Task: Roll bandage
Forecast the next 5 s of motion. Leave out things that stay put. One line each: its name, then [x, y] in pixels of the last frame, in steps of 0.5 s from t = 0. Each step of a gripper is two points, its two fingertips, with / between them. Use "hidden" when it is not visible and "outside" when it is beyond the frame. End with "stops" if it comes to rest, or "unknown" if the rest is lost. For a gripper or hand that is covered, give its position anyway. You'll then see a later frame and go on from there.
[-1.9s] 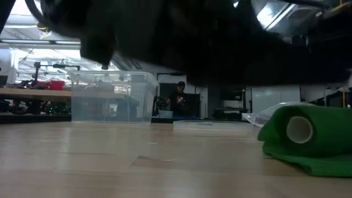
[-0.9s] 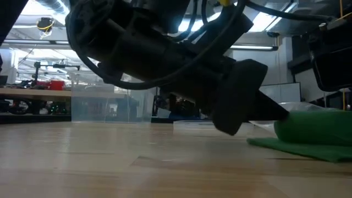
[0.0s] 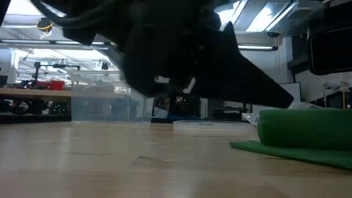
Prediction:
green bandage roll: [305, 135] [299, 134] [293, 133] [287, 130] [284, 133] [274, 138] [264, 143] [272, 152] [272, 153] [266, 145] [265, 144]
robot's left gripper: [288, 104]/[288, 104] [273, 152]/[273, 152] [265, 173]/[265, 173] [261, 190]/[261, 190] outside outside outside outside [303, 189]/[313, 196] [309, 154]/[338, 159] [336, 123]/outside
robot's right gripper: outside outside [334, 147]/[334, 148] [311, 147]/[311, 147] [321, 137]/[322, 137] [293, 124]/[294, 124] [270, 127]/[270, 127] [279, 134]/[279, 134] [278, 127]/[279, 127] [297, 74]/[297, 74] [306, 91]/[307, 91]

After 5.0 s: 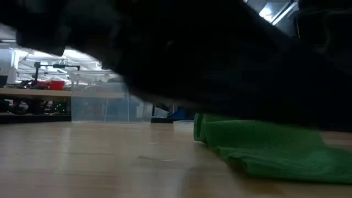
green bandage roll: [265, 144] [264, 144] [267, 148] [271, 146] [272, 143] [273, 142] [279, 144] [283, 146] [287, 147] [281, 144] [281, 144]
robot's left gripper: [336, 123]/outside [258, 106]/[266, 113] [246, 111]/[253, 118] [250, 72]/[257, 76] [245, 88]/[251, 93] [239, 95]/[244, 101] [237, 104]/[240, 109] [236, 130]/[240, 139] [237, 134]/[239, 145] [220, 154]/[217, 172] [219, 152]/[215, 170]
robot's right gripper: [306, 91]/[307, 91] [319, 127]/[319, 128] outside outside outside outside outside outside outside [308, 102]/[308, 103] [294, 78]/[294, 78]

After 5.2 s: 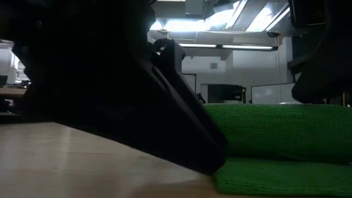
green bandage roll: [281, 144] [281, 144] [279, 144] [274, 143] [265, 142] [265, 141] [259, 138] [256, 135] [255, 133] [250, 131] [244, 130]
robot's left gripper: [220, 149]/[217, 168] [245, 118]/[250, 129] [248, 86]/[260, 90] [248, 113]/[258, 117] [254, 113]/[264, 115] [256, 122]/[265, 121] [226, 137]/[228, 149] [224, 135]/[229, 145] [214, 148]/[221, 156] [215, 144]/[223, 148] [191, 136]/[198, 142]
robot's right gripper: [303, 88]/[303, 89] [306, 90]/[307, 91] [310, 103]/[310, 104] [314, 95]/[314, 96] [293, 88]/[293, 89] [257, 70]/[257, 71] [231, 77]/[232, 78] [214, 89]/[219, 96] [233, 34]/[237, 42] [237, 12]/[240, 20] [272, 4]/[271, 14]

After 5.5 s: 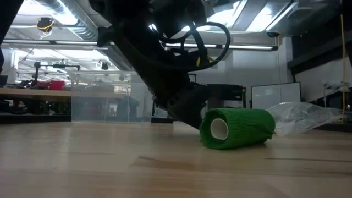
robot's left gripper: [194, 122]/[200, 127] [215, 110]/[221, 114] [214, 81]/[217, 83] [204, 91]/[205, 95] [204, 91]/[205, 95] [204, 91]/[205, 95] [204, 91]/[205, 95] [204, 91]/[205, 95] [204, 91]/[205, 95] [203, 92]/[204, 96] [206, 90]/[207, 94]
robot's right gripper: outside outside outside outside [336, 124]/[337, 120] [333, 130]/[331, 124] [318, 121]/[317, 115] [316, 127]/[315, 121] [309, 124]/[309, 123] [309, 86]/[309, 86] [340, 92]/[338, 84]

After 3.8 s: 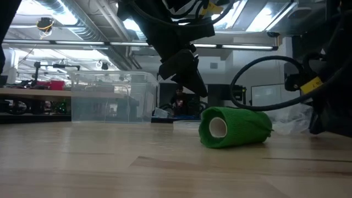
robot's left gripper: [204, 91]/[205, 95] [203, 92]/[204, 96] [204, 92]/[204, 96] [229, 82]/[228, 89] [248, 100]/[245, 111] [251, 103]/[248, 113] [257, 103]/[255, 112] [252, 113]/[251, 119] [246, 120]/[245, 126] [246, 121]/[244, 127] [245, 122]/[243, 128]
robot's right gripper: [314, 128]/[314, 124] [310, 102]/[310, 102] [324, 86]/[324, 83] outside outside outside outside outside outside [341, 86]/outside [306, 88]/[316, 90]

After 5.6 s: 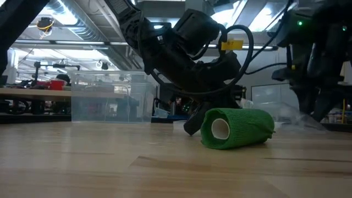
clear plastic bag: [281, 117] [272, 116] [270, 115] [267, 115] [265, 114] [260, 113] [256, 111] [255, 109] [250, 110] [239, 94] [224, 62]
clear plastic lid: [213, 126] [213, 126] [212, 126] [212, 126] [212, 126] [212, 126] [212, 126] [209, 126] [204, 126] [200, 127] [199, 127]
robot's left gripper: [244, 124]/[242, 129] [242, 124]/[242, 129] [229, 114]/[231, 117] [234, 112]/[237, 111] [236, 109]/[240, 108] [229, 119]/[234, 117] [234, 122]/[241, 118] [232, 114]/[240, 109] [231, 121]/[231, 121] [230, 97]/[231, 97] [204, 44]/[204, 44]
robot's right gripper: [306, 118]/[316, 120] [297, 128]/[307, 132] [298, 132]/[308, 136] [294, 131]/[303, 135] [288, 128]/[297, 133] [281, 131]/[289, 136] [277, 132]/[285, 137] [274, 131]/[282, 136] [269, 128]/[276, 133] [260, 114]/[265, 121] [256, 44]/[255, 55]

